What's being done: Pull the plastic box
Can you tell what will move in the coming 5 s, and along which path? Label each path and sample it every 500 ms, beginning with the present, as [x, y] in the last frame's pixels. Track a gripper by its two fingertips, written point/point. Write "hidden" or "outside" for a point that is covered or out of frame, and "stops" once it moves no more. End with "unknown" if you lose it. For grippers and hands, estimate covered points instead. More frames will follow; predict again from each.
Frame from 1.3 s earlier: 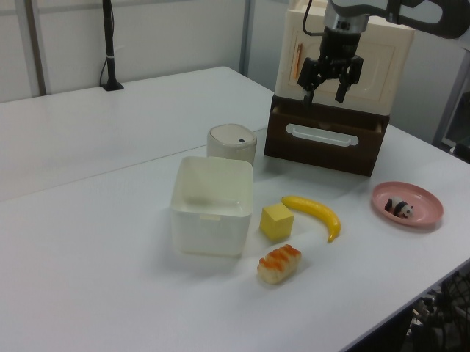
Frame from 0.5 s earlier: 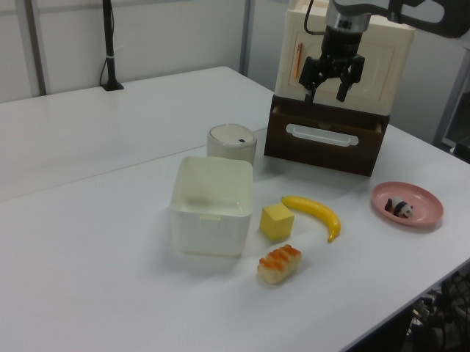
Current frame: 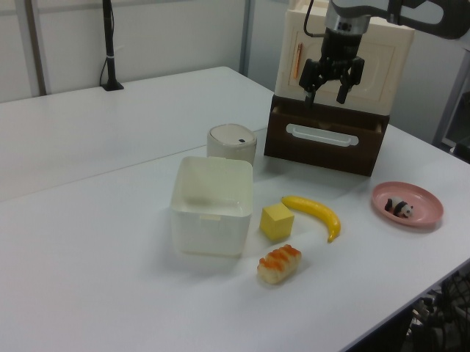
gripper: [340, 103]/[310, 107] [339, 103]/[309, 106] [336, 104]/[306, 107] [312, 109]/[289, 117] [288, 110]/[285, 128] [259, 123]/[257, 143] [241, 150]/[241, 169] [233, 167]/[234, 186] [231, 177]/[232, 195] [234, 174]/[236, 194] [236, 180]/[238, 200]

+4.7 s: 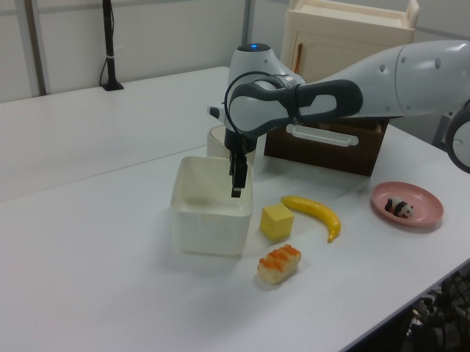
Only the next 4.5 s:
white plastic box: [212, 205] [212, 205] [221, 207] [232, 208] [241, 208] stops
yellow cube: [277, 222] [277, 222] [277, 222] [281, 222] [287, 222] stops
gripper: [234, 176]/[236, 196] [238, 184]/[240, 204] [249, 183]/[252, 203] [263, 181]/[266, 203] [270, 180]/[273, 202] [272, 164]/[266, 185] [290, 134]/[273, 150] [321, 122]/[294, 131] [330, 126]/[298, 132] [344, 115]/[312, 120]

